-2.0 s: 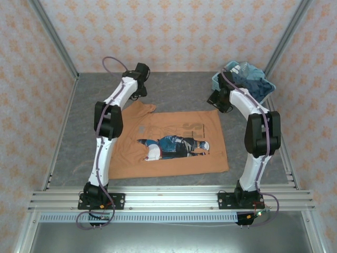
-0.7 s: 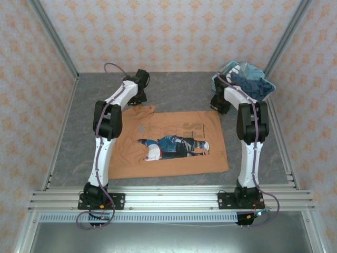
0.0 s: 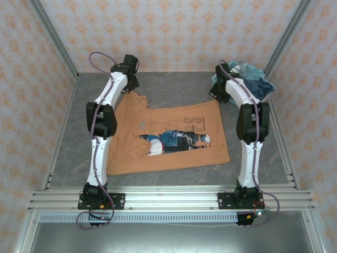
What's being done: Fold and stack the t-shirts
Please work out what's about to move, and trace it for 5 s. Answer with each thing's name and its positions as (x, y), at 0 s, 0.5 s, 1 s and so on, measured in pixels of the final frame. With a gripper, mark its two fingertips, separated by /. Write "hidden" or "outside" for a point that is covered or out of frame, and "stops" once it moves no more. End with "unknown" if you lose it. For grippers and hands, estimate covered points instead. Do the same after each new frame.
orange t-shirt: (165, 137) (165, 138) (165, 142) (165, 146) (165, 150) stops
robot's left gripper: (129, 88)/(129, 88) (122, 100)/(122, 100) (116, 134)/(116, 134) (114, 144)/(114, 144) (114, 152)/(114, 152) (106, 156)/(115, 152) (123, 143)/(132, 139) (134, 146)/(138, 144) (139, 150)/(139, 150) (145, 159)/(145, 159) (141, 161)/(152, 158)
robot's right gripper: (216, 98)/(216, 98) (217, 107)/(217, 107) (224, 121)/(224, 121) (226, 129)/(226, 129) (226, 137)/(226, 137) (225, 137)/(232, 140) (215, 136)/(218, 137) (215, 141)/(219, 143) (216, 141)/(220, 142) stops

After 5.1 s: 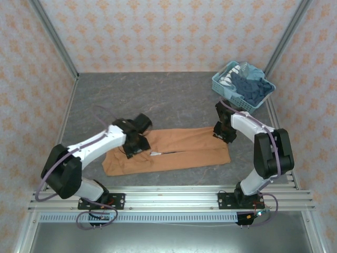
orange t-shirt: (165, 150) (165, 150) (162, 143) (162, 138) (162, 135) (162, 135) (162, 135) (169, 126) (173, 123) stops
robot's left gripper: (135, 155)/(146, 151) (116, 135)/(121, 131) (109, 127)/(112, 125) (102, 121)/(110, 115) (108, 159)/(115, 152) (109, 157)/(115, 150) (125, 148)/(128, 144) (134, 111)/(136, 108) (162, 90)/(166, 85) (148, 96)/(156, 90) (159, 176)/(168, 172)
robot's right gripper: (216, 138)/(222, 140) (214, 133)/(219, 135) (214, 130)/(220, 132) (211, 117)/(219, 120) (214, 136)/(223, 140) (218, 139)/(226, 144) (209, 119)/(213, 120) (213, 145)/(216, 147) (187, 157)/(191, 161) (200, 143)/(207, 149) (200, 157)/(208, 159)

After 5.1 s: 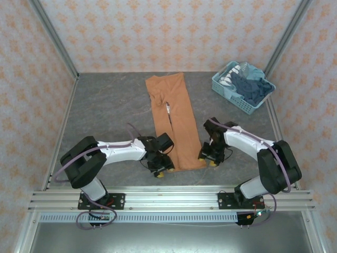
orange t-shirt: (175, 123) (175, 123) (174, 122) (172, 116) (171, 108) (170, 104) (170, 103) (170, 103) (170, 101) (169, 97) (168, 93)
robot's left gripper: (164, 175)/(172, 171) (167, 174)/(171, 172) (165, 168)/(165, 168) (161, 154)/(161, 154) (158, 119)/(158, 119) (156, 105)/(156, 105) (150, 102)/(156, 97) (147, 130)/(155, 124) (156, 133)/(162, 126) (158, 109)/(158, 109) (153, 109)/(153, 109)
robot's right gripper: (200, 161)/(208, 163) (199, 166)/(205, 167) (198, 166)/(198, 166) (194, 146)/(194, 146) (188, 117)/(188, 117) (186, 101)/(186, 101) (179, 96)/(187, 99) (190, 110)/(200, 114) (187, 123)/(194, 127) (187, 114)/(187, 114) (187, 103)/(187, 103)

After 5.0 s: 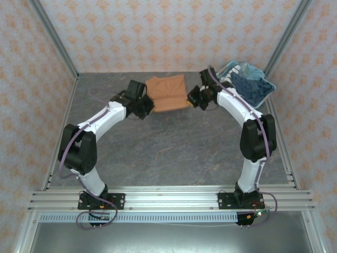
orange t-shirt: (168, 93) (171, 114) (173, 129) (172, 125) (176, 121) (176, 120) (175, 119) (162, 110) (112, 93) (97, 86) (97, 88)
robot's left gripper: (153, 108)/(153, 108) (155, 155)/(155, 155) (153, 145)/(153, 144) (152, 118)/(152, 118) (151, 110)/(159, 103) (158, 138)/(167, 126) (174, 141)/(178, 129) (165, 126)/(165, 125) (111, 103)/(111, 103) (99, 98)/(99, 98) (96, 105)/(98, 100)
robot's right gripper: (187, 102)/(187, 102) (192, 151)/(192, 151) (194, 139)/(194, 139) (191, 114)/(191, 114) (192, 99)/(198, 106) (197, 111)/(204, 118) (195, 118)/(202, 125) (199, 118)/(206, 124) (202, 117)/(210, 123) (200, 109)/(207, 115) (196, 106)/(203, 112)

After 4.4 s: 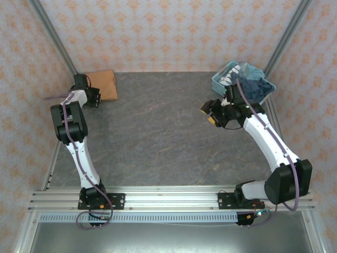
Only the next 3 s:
robot's left gripper: (100, 97)/(100, 97) (97, 103)/(98, 102) (85, 93)/(95, 76) (83, 131)/(98, 116) (87, 139)/(107, 134) (89, 124)/(108, 118) (100, 118)/(118, 115)
robot's right gripper: (201, 111)/(208, 117) (197, 108)/(204, 114) (201, 87)/(211, 94) (224, 100)/(243, 109) (235, 129)/(254, 133) (236, 119)/(255, 124) (230, 114)/(249, 117)

